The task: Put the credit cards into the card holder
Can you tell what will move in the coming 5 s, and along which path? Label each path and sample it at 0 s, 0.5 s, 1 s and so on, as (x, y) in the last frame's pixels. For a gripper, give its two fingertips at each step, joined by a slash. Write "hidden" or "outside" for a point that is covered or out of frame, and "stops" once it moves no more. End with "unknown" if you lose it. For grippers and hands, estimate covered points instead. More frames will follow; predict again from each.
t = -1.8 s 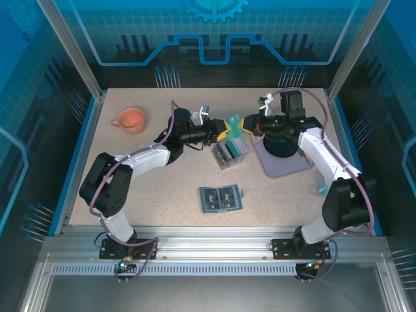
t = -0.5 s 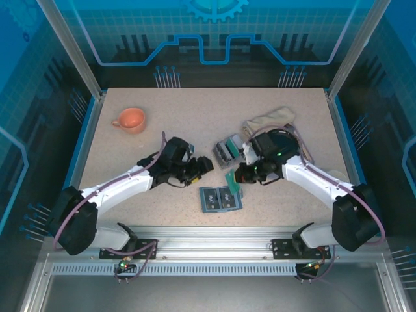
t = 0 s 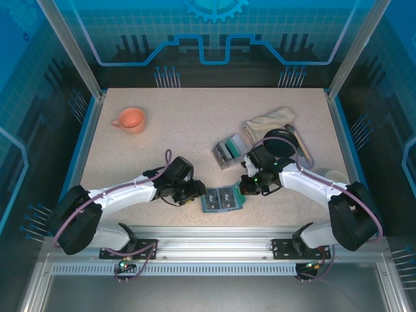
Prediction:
green credit card: (239, 194) (240, 194) (238, 195) (239, 193) (237, 192) (234, 191) (231, 190) (230, 190) (230, 187) (236, 179) (227, 192)
robot's left gripper: (193, 199)/(204, 194) (199, 199)/(204, 196) (200, 199)/(202, 198) (201, 199)/(203, 199) (202, 199)/(203, 198) (202, 199)/(204, 198) (204, 197)/(205, 197) (204, 197)/(205, 197) (204, 197)/(205, 196) (204, 197)/(205, 197) (207, 195)/(208, 195)
robot's right gripper: (242, 192)/(242, 192) (243, 191)/(243, 191) (241, 194)/(241, 194) (242, 190)/(242, 190) (242, 189)/(242, 189) (239, 187)/(239, 187) (232, 189)/(232, 189) (232, 187)/(232, 187) (230, 188)/(230, 188) (240, 178)/(240, 178) (231, 191)/(231, 191)

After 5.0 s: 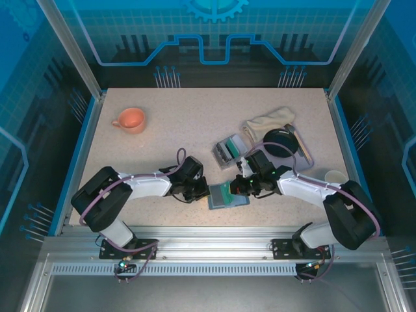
green credit card: (227, 192) (229, 191) (228, 192) (228, 193) (224, 195) (225, 193) (221, 193) (220, 193) (219, 193) stops
robot's left gripper: (208, 195)/(208, 195) (208, 195)/(208, 195) (208, 195)/(208, 195) (208, 195)/(208, 195) (208, 194)/(208, 194) (208, 194)/(209, 194) (209, 194)/(209, 194) (209, 194)/(209, 194) (209, 194)/(209, 194) (203, 192)/(206, 190) (195, 184)/(205, 179)
robot's right gripper: (231, 191)/(231, 191) (234, 189)/(234, 189) (231, 192)/(231, 192) (233, 192)/(233, 192) (229, 195)/(229, 195) (230, 191)/(230, 191) (226, 192)/(226, 192) (226, 193)/(229, 193) (223, 194)/(225, 194) (233, 161)/(241, 161) (237, 141)/(248, 138)

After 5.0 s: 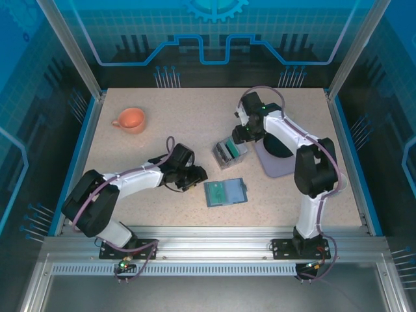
robot's left gripper: (195, 184)/(205, 179) (212, 155)/(223, 148) (216, 155)/(225, 149) stops

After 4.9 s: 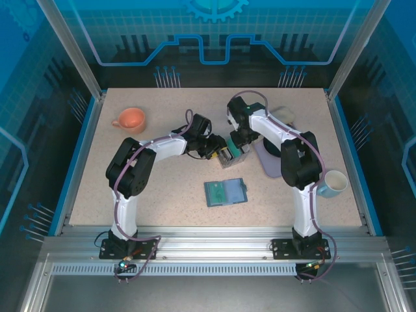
white card with black stripe: (242, 146) (241, 146) (241, 145) (241, 141) (243, 134) (239, 140) (236, 142) (233, 148) (226, 171) (220, 191) (221, 191)
robot's left gripper: (218, 154)/(225, 148) (218, 154)/(225, 148) (218, 154)/(225, 148) (218, 153)/(225, 148) (213, 154)/(223, 146) (218, 154)/(224, 145) (227, 147)/(230, 141) (229, 143)/(229, 143) (219, 181)/(219, 181) (215, 192)/(215, 192) (218, 190)/(218, 190)
robot's right gripper: (240, 145)/(248, 140) (242, 141)/(248, 137) (243, 140)/(245, 138) (241, 136)/(241, 136) (247, 132)/(247, 132) (244, 139)/(244, 139) (241, 140)/(241, 140) (242, 142)/(242, 143) (236, 177)/(249, 177) (239, 190)/(250, 188) (246, 187)/(248, 187)

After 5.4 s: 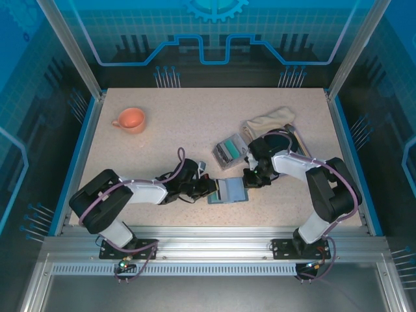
white card with black stripe: (222, 190) (222, 190) (225, 188) (224, 189) (229, 189) stops
robot's left gripper: (217, 189)/(217, 189) (217, 188)/(217, 188) (220, 187)/(220, 187) (219, 189)/(219, 189) (224, 188)/(224, 188) (228, 187)/(229, 186) (228, 188)/(230, 187) (229, 188)/(229, 188) (221, 188)/(228, 186) (195, 169)/(204, 161) (197, 167)/(204, 157)
robot's right gripper: (246, 187)/(247, 187) (246, 187)/(247, 187) (246, 187)/(247, 187) (246, 187)/(246, 187) (245, 187)/(246, 187) (245, 187)/(246, 187) (245, 187)/(246, 187) (245, 187)/(246, 187) (244, 179)/(253, 179) (227, 149)/(236, 146) (219, 152)/(227, 147)

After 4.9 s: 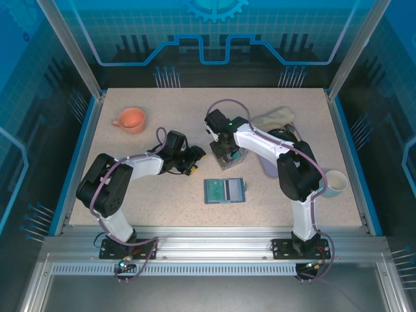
robot's right gripper: (219, 152)/(227, 148) (220, 153)/(227, 148) (222, 151)/(227, 147) (224, 149)/(227, 146) (222, 152)/(228, 146) (223, 151)/(229, 146) (225, 149)/(229, 145) (226, 148)/(228, 146) (226, 145)/(228, 144) (226, 145)/(228, 144) (225, 149)/(232, 144)

